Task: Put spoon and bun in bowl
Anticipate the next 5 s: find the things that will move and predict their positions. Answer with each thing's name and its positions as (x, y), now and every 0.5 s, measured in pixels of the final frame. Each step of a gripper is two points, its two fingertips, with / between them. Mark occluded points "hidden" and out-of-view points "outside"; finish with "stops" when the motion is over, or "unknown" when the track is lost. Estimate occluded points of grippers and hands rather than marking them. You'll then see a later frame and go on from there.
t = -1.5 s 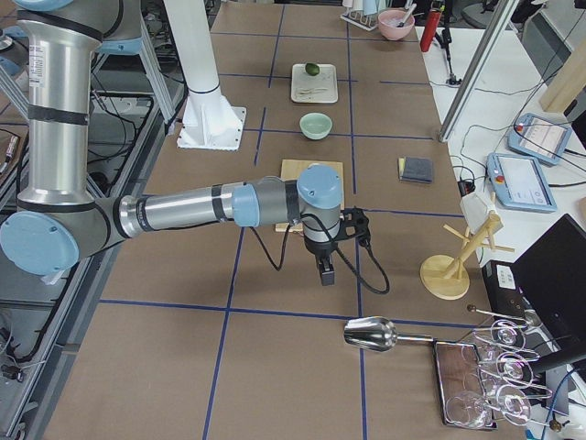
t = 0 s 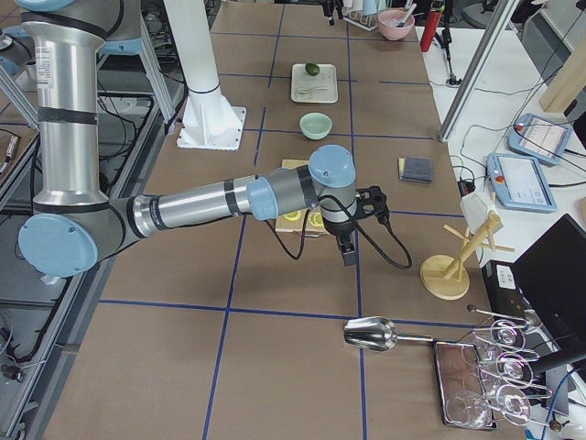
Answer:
white spoon: (310, 91) (310, 91) (310, 91) (310, 91) (310, 91) (310, 91) (311, 91) (315, 92) (318, 99) (321, 112) (322, 116)
robot's left gripper: (339, 21)/(331, 27) (325, 49)/(323, 56) (323, 75)/(324, 82) (319, 83)/(321, 90) (315, 87)/(316, 93) (315, 88)/(316, 93) (316, 89)/(316, 91) (318, 89)/(319, 91) (324, 103)/(326, 104) (323, 114)/(326, 117) (318, 100)/(322, 110)

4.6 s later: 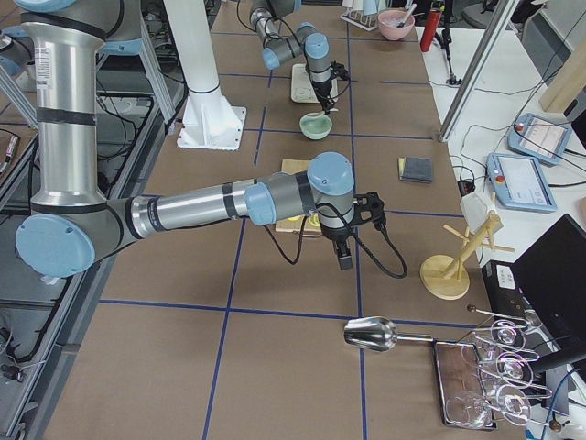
white round bun: hidden hidden hidden (315, 169) (315, 169) (315, 169) (315, 169) (315, 169) (315, 162) (315, 136) (313, 125)
robot's left gripper: (323, 114)/(325, 117) (318, 94)/(321, 105) (338, 56)/(334, 68) (349, 15)/(342, 25) outside outside stops
robot's right gripper: (336, 233)/(344, 263) (337, 228)/(345, 258) (339, 205)/(352, 231) (341, 165)/(351, 189) (328, 139)/(335, 160) (313, 138)/(318, 157) (308, 157)/(313, 171) (309, 164)/(313, 176) (312, 166)/(313, 168) (312, 132)/(312, 134) (309, 116)/(310, 118)

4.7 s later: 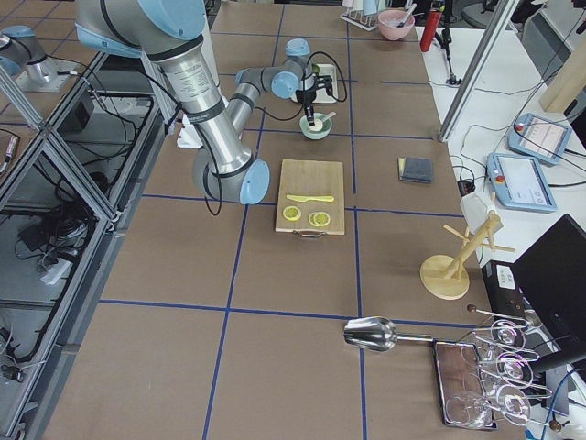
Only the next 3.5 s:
robot's right gripper: (311, 119)/(311, 121) (309, 115)/(309, 120) (312, 111)/(315, 125) (331, 130)/(341, 146) (338, 183)/(353, 204) (304, 254)/(309, 282) (286, 271)/(286, 302) (285, 270)/(286, 301)

